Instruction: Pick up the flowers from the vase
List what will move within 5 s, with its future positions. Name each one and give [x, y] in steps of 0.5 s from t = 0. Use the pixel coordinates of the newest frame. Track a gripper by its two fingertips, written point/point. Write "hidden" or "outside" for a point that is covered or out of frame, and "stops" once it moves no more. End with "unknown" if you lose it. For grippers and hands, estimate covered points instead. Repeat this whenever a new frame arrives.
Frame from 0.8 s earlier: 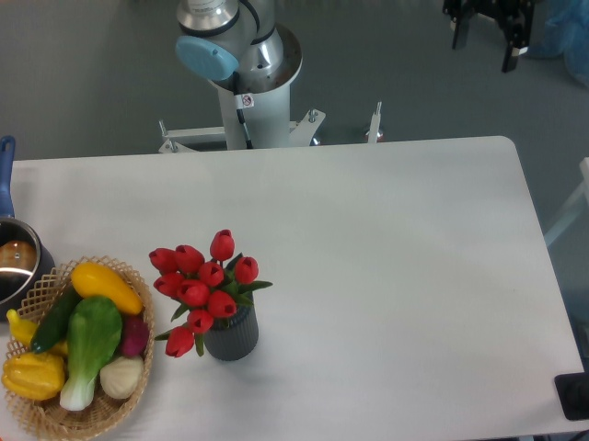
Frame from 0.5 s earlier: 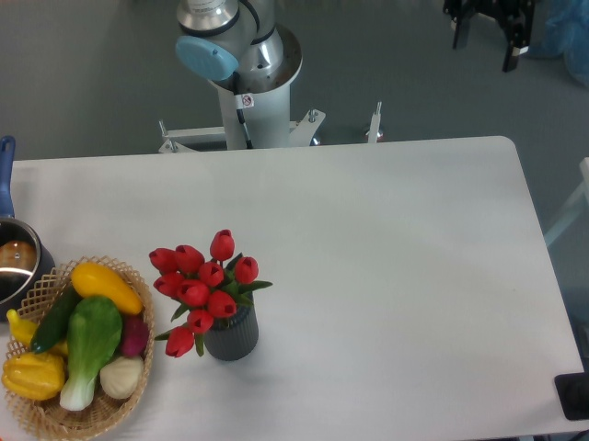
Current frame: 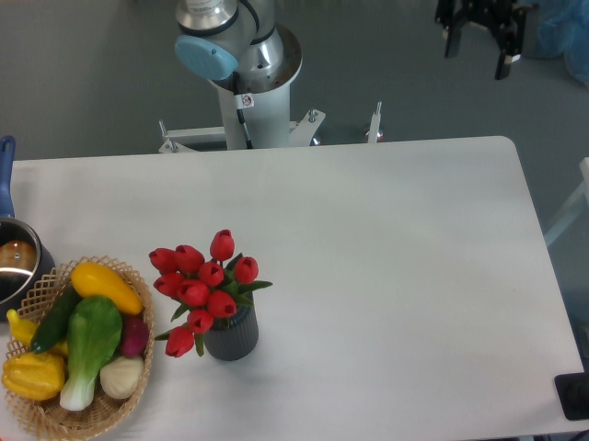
gripper: [499, 74]/[453, 54] [480, 96]/[429, 80] [453, 124]/[404, 105] [417, 169]/[369, 143] [385, 191]/[340, 162] [362, 221]/[317, 188] [334, 255]/[292, 217] [312, 269]/[271, 228] [293, 293]/[251, 250] [273, 311]/[233, 267] [243, 315]/[207, 269]

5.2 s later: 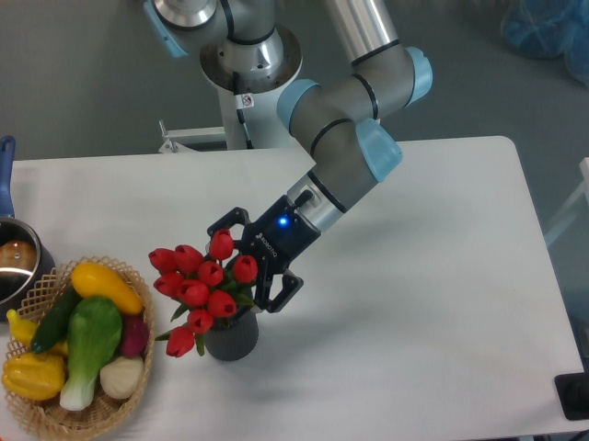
red tulip bouquet: [207, 293] [206, 294] [205, 289] [203, 284] [202, 278] [210, 266] [210, 247] [202, 224] [202, 196] [248, 167] [385, 159]
gripper: [236, 316]/[201, 270] [228, 312]/[206, 282] [223, 307]/[210, 290] [218, 304]/[205, 287] [214, 293]/[201, 275] [228, 285]/[213, 268] [226, 273]/[210, 254] [218, 256]/[201, 237] [214, 232]/[195, 212] [252, 204]/[229, 184] [408, 189]/[380, 177]

